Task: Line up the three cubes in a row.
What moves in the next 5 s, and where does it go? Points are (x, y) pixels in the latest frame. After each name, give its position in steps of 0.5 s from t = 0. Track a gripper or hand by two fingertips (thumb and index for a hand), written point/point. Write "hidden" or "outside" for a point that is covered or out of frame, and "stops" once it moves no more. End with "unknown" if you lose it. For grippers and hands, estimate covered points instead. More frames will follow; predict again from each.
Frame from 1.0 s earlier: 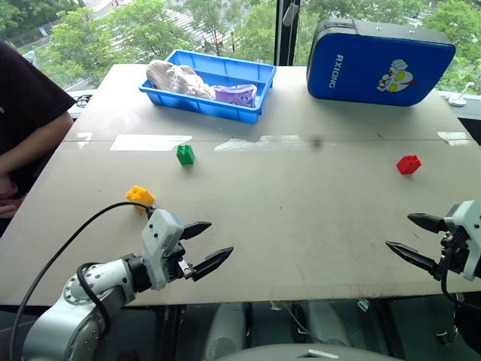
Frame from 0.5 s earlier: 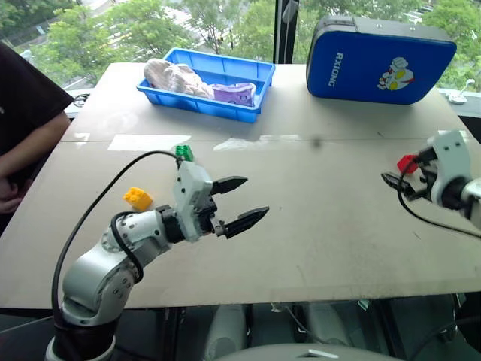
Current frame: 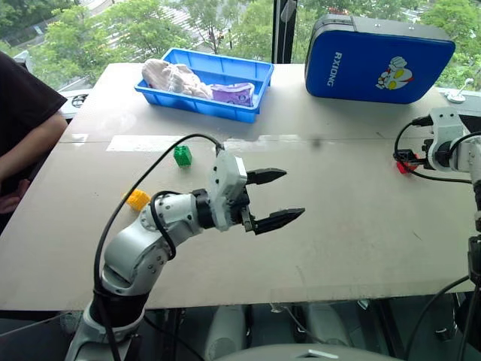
red cube: (408, 165) (405, 161) (383, 152) (323, 186) (307, 195) (305, 191) (306, 192) (310, 193) stops
green cube: (184, 155) (177, 156) (177, 156) (177, 156) (177, 156) (177, 156) (177, 156) (185, 155) (185, 155) (185, 154) (223, 166)
yellow cube: (138, 199) (132, 202) (129, 203) (132, 201) (133, 201) (133, 201) (133, 201) hidden hidden hidden hidden
left gripper: (287, 173)/(305, 209) (281, 194)/(298, 226) (265, 171)/(284, 202) (247, 187)/(262, 220) (240, 194)/(255, 228) (238, 196)/(253, 230) (235, 198)/(251, 232) (150, 156)/(192, 157) (162, 151)/(199, 151) (176, 149)/(198, 151) (222, 159)/(235, 169)
right gripper: (398, 150)/(393, 156) (393, 153)/(385, 161) (381, 144)/(372, 154) (321, 176)/(318, 193) (305, 184)/(304, 203) (303, 181)/(302, 200) (300, 178)/(306, 210) (301, 137)/(292, 181) (323, 144)/(306, 187) (332, 148)/(312, 190) (344, 169)/(324, 210)
human hand: (27, 180)/(20, 199) (20, 188)/(14, 206) (18, 190)/(11, 208) (24, 186)/(17, 204) (23, 187)/(16, 205) (22, 188)/(15, 205) (22, 188)/(15, 205) (30, 181)/(23, 199) stops

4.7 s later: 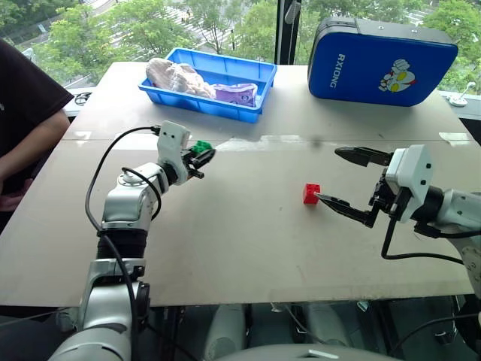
green cube: (201, 150) (238, 176) (262, 192) (264, 194) stops
yellow cube: hidden hidden (139, 197) (139, 197) (139, 197) (139, 197) (141, 195) (143, 194) (174, 187) (211, 186) (216, 192)
left gripper: (197, 145)/(216, 150) (239, 169)/(249, 182) (265, 184)/(270, 202) (269, 184)/(272, 205) (256, 179)/(259, 204) (213, 171)/(223, 195) (190, 176)/(200, 193) (167, 182)/(178, 192) (186, 181)/(193, 190) (223, 182)/(225, 195) (228, 188)/(228, 202)
right gripper: (334, 151)/(314, 194) (350, 180)/(331, 221) (360, 198)/(342, 238) (361, 199)/(342, 239) (358, 198)/(340, 239) (347, 196)/(331, 239) (341, 198)/(328, 242) (335, 200)/(324, 245) (333, 200)/(323, 246) (334, 198)/(321, 244) (334, 197)/(319, 242)

